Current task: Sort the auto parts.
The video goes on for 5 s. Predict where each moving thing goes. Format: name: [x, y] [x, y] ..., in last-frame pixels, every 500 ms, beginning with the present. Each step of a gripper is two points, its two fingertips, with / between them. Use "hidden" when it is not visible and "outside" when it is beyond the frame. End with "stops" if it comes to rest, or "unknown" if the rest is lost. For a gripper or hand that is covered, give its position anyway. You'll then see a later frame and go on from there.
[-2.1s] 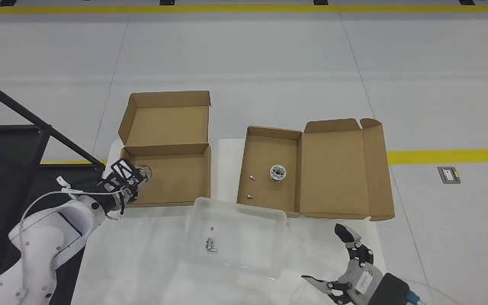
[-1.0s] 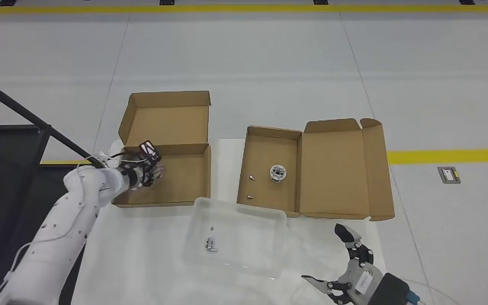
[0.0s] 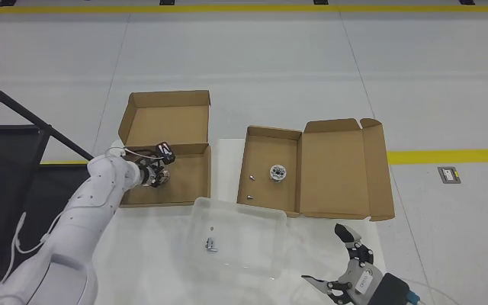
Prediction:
robot's left gripper: [162, 172]/[164, 177] [154, 165]/[163, 180] [165, 154]/[170, 171] [168, 158]/[172, 177] [185, 187]/[187, 212] [190, 188]/[188, 243] [208, 202]/[191, 255] [224, 210]/[190, 246] [226, 212]/[192, 246] [226, 229]/[199, 248] [230, 234]/[202, 248]

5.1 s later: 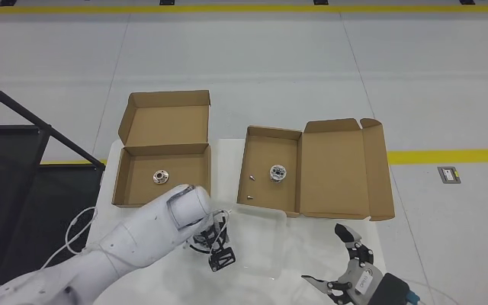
robot's left gripper: [229, 234]/[202, 247] [228, 235]/[206, 243] [225, 236]/[211, 241] [234, 235]/[215, 240] [230, 239]/[211, 243] [230, 239]/[212, 242] [227, 244]/[210, 248] [227, 245]/[210, 249] [219, 244]/[213, 245] [219, 245]/[211, 247] [218, 231]/[215, 232]

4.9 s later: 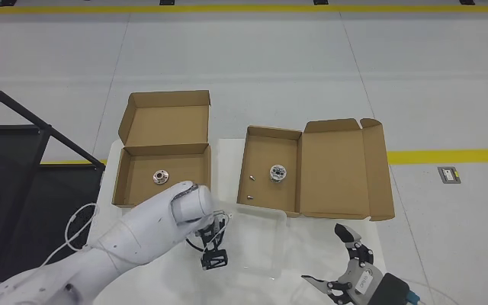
small metal bracket: hidden hidden [192, 197] [189, 190] [183, 188] [178, 186] stops
robot's left gripper: [217, 237]/[214, 238] [211, 214]/[208, 215] [192, 197]/[190, 200] [179, 186]/[178, 189] [171, 184]/[171, 188] [177, 186]/[177, 189] [179, 180]/[179, 183] [180, 172]/[182, 186] [185, 158]/[187, 173] [182, 151]/[188, 168] [156, 162]/[171, 195]

